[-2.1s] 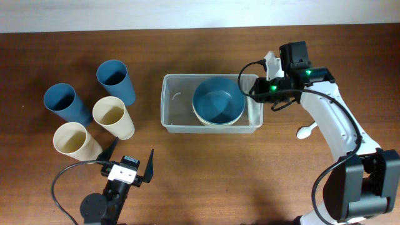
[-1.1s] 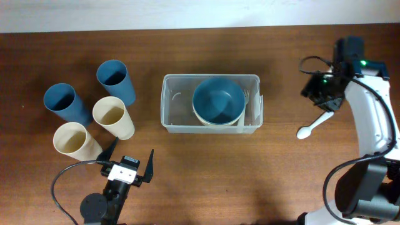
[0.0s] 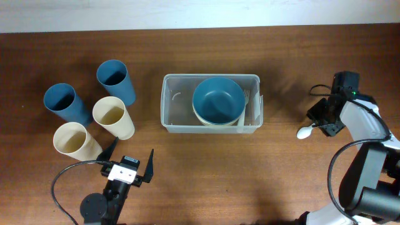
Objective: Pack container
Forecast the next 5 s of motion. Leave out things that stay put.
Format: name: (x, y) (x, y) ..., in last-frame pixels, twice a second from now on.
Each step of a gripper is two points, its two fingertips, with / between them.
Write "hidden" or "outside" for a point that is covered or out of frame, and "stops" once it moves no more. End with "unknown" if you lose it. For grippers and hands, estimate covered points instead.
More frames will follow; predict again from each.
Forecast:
white plastic spoon: (314, 125) (314, 125) (314, 125) (314, 125) (314, 125) (315, 124) (315, 123) (316, 118) (317, 114) (317, 113) (314, 117)
robot's right gripper: (313, 118)/(322, 128) (322, 113)/(332, 124) (318, 117)/(328, 127) (319, 119)/(324, 124) (321, 120)/(321, 120) (321, 120)/(321, 120) (321, 119)/(321, 119) (321, 112)/(321, 112) (320, 110)/(320, 111) (319, 110)/(319, 111) (315, 113)/(316, 113)

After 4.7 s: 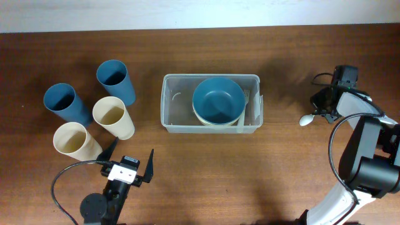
white plastic spoon: (317, 113) (311, 120) (309, 125) (309, 125) (308, 125) (305, 124) (296, 120) (295, 118) (295, 116) (295, 114) (296, 110)
robot's right gripper: (318, 111)/(319, 111) (314, 115)/(314, 115) (318, 110)/(318, 110) (316, 116)/(319, 119) (310, 130)/(313, 133) (300, 128)/(308, 137) (288, 123)/(299, 132) (285, 123)/(296, 132) (269, 123)/(278, 133) (275, 122)/(284, 132) (281, 121)/(286, 127)

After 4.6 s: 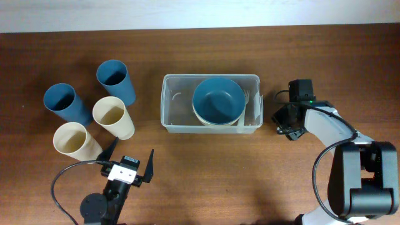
white plastic spoon: (295, 112) (297, 110) (299, 107) (298, 97) (293, 79) (272, 78) (257, 87) (253, 102) (248, 110) stops
robot's right gripper: (276, 120)/(285, 131) (282, 121)/(285, 125) (282, 120)/(283, 121) (282, 121)/(282, 121) (283, 97)/(283, 97) (258, 99)/(258, 99) (255, 106)/(255, 106) (248, 112)/(256, 112) (247, 106)/(262, 107) (310, 83)/(331, 104) (339, 93)/(356, 119)

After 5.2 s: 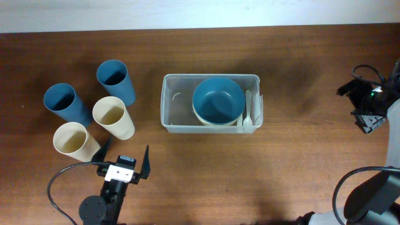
cream plastic cup: (114, 117) (114, 117) (114, 117) (114, 117) (114, 117) (114, 118) (115, 119) (115, 120) (124, 122) hidden hidden
robot's left gripper: (112, 136)/(147, 145) (103, 125)/(145, 140) (125, 103)/(159, 123) (119, 97)/(151, 104) (117, 106)/(144, 106) (111, 114)/(136, 112) (116, 116)/(135, 114) (125, 116)/(125, 116) (137, 118)/(137, 118) (134, 92)/(134, 92) (176, 85)/(176, 85)

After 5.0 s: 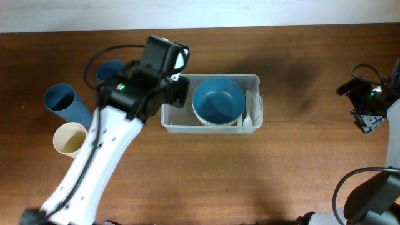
cream plastic cup: (78, 142) (78, 142) (78, 142) (78, 142) (78, 142) (78, 142) (78, 142) (78, 142) (80, 144) (85, 141) (104, 117)
robot's left gripper: (176, 85)/(176, 85) (185, 86)/(185, 86) (186, 92)/(188, 92) (181, 91)/(193, 95) (164, 78)/(182, 84) (101, 129)/(123, 125) (81, 144)/(100, 132) (74, 141)/(92, 129) (92, 137)/(92, 136) (100, 138)/(100, 138) (120, 111)/(121, 111)

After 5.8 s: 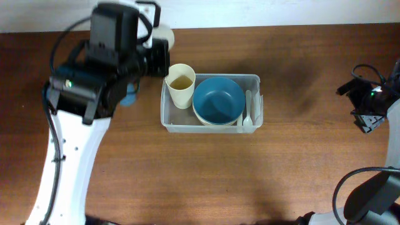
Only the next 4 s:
cream plastic cup: (152, 41) (161, 58) (164, 65) (169, 71) (176, 79) (179, 83) stops
robot's left gripper: (165, 46)/(165, 46) (180, 60)/(181, 60) (179, 69)/(179, 69) (185, 72)/(185, 72) (182, 70)/(192, 73) (170, 70)/(182, 73) (117, 57)/(135, 57) (122, 63)/(138, 62) (126, 73)/(141, 73)

